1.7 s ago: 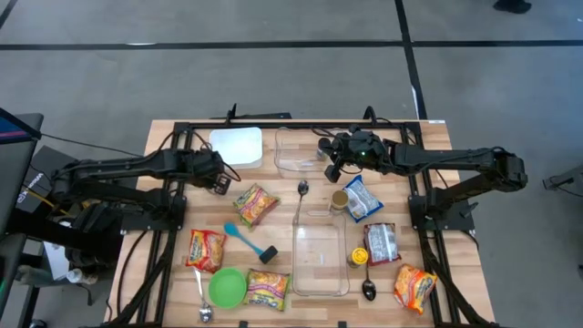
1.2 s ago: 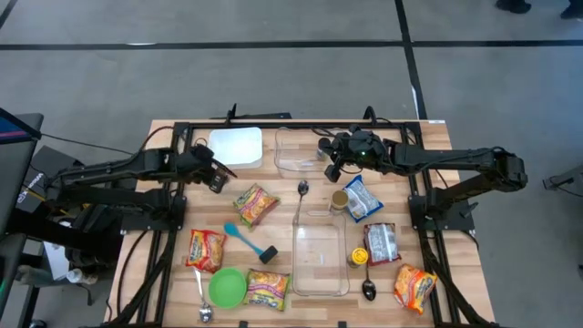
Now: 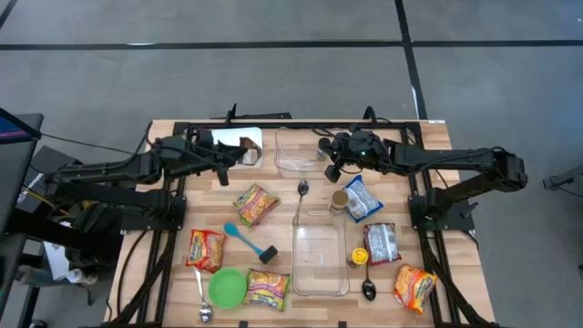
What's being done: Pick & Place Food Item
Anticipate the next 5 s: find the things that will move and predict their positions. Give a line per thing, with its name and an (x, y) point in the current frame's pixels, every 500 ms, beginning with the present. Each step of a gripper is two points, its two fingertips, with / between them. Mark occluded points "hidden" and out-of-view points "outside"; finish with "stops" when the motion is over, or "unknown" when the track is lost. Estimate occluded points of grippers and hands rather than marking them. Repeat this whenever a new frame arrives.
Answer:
small brown box: (249, 151) (267, 139) (283, 137) (287, 138) (288, 141) stops
robot's left gripper: (248, 147)/(248, 147) (270, 134)/(270, 134) (283, 129)/(283, 129) (288, 136)/(288, 136) (288, 139)/(288, 139) (284, 140)/(284, 140) (282, 141)/(282, 141) (284, 143)/(284, 143) stops

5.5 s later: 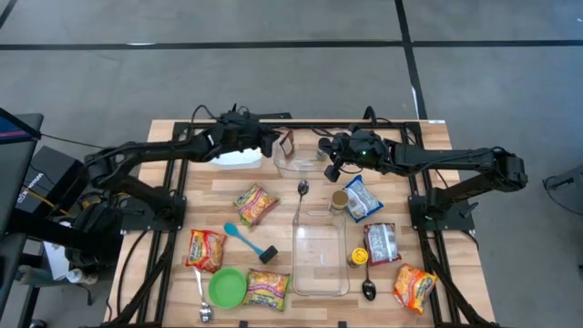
robot's left gripper: (277, 134)/(280, 137) (274, 165)/(275, 168) (263, 197)/(263, 198) (249, 202)/(249, 202) (240, 201)/(240, 201) (237, 201)/(237, 201) (236, 201)/(238, 202) (230, 198)/(236, 203) (230, 198)/(237, 203) (234, 202)/(240, 207) (236, 202)/(242, 207)

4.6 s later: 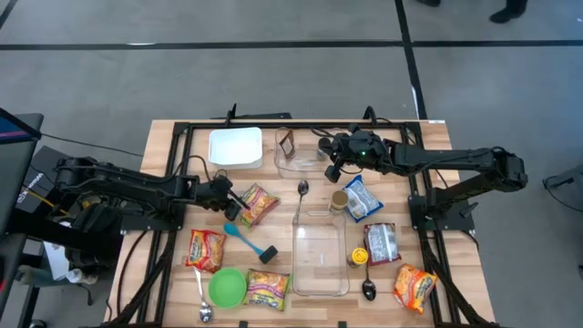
green and pink ramen packet: (256, 205) (256, 205) (256, 204) (259, 203) (265, 200) (266, 190) (267, 193) (274, 195) (280, 199) (287, 203) (295, 207)
robot's left gripper: (234, 202)/(240, 207) (237, 203)/(241, 206) (238, 204)/(240, 205) (243, 201)/(243, 201) (254, 193)/(254, 193) (257, 190)/(257, 190) (257, 191)/(257, 191) (265, 194)/(265, 194) (275, 200)/(275, 200) (275, 201)/(275, 201) (289, 205)/(289, 205)
robot's right gripper: (321, 148)/(321, 147) (321, 148)/(321, 147) (321, 148)/(321, 147) (321, 148)/(321, 147) (321, 148)/(321, 147) (321, 147)/(321, 147) (319, 145)/(320, 145) (318, 144)/(319, 143) (311, 170)/(311, 169) (312, 183)/(312, 182) (314, 190)/(311, 181)

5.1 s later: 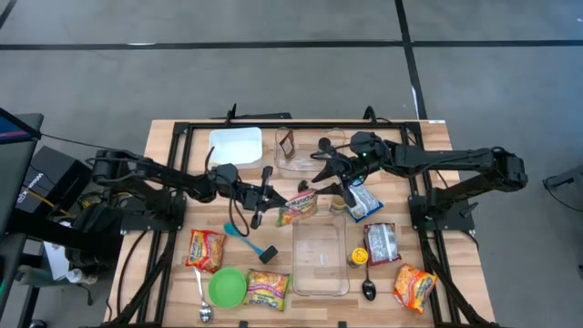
green and pink ramen packet: (297, 208) (298, 208) (299, 209) (299, 209) (301, 211) (304, 216) (314, 221) (320, 223) stops
robot's right gripper: (315, 192)/(312, 182) (319, 200)/(315, 188) (319, 199)/(317, 192) (319, 196)/(319, 196) (320, 203)/(320, 203) (325, 213)/(325, 213) (332, 212)/(332, 212) stops

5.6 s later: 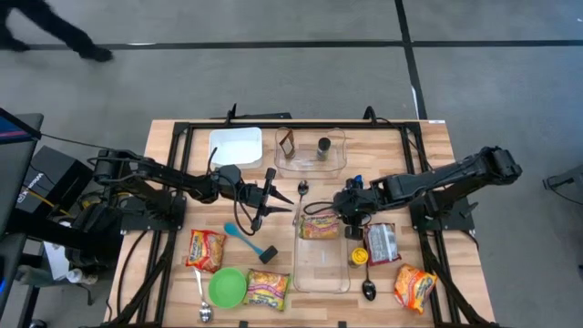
robot's left gripper: (294, 205)/(292, 211) (294, 205)/(292, 211) (286, 205)/(284, 211) (265, 192)/(265, 197) (260, 187)/(261, 192) (261, 186)/(262, 192) (265, 183)/(266, 188) (269, 177)/(270, 183) stops
robot's right gripper: (338, 217)/(338, 211) (338, 211)/(338, 204) (343, 189)/(344, 184) (352, 166)/(354, 162) (350, 174)/(352, 171) (342, 185)/(346, 181) (339, 183)/(349, 173) (338, 182)/(349, 173) (334, 185)/(345, 176) stops

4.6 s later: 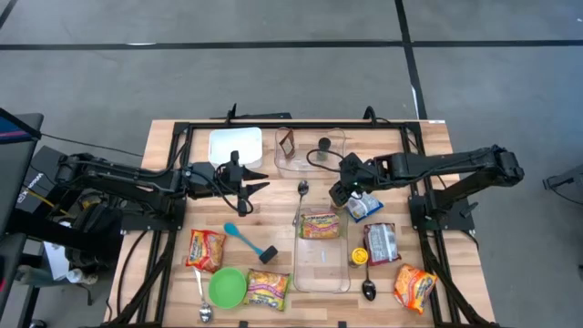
robot's right gripper: (333, 187)/(344, 179) (333, 185)/(344, 176) (332, 185)/(344, 177) (332, 185)/(345, 180) (329, 183)/(343, 181) (332, 187)/(346, 184) (330, 187)/(346, 184) (327, 188)/(343, 186) (328, 190)/(351, 187) stops

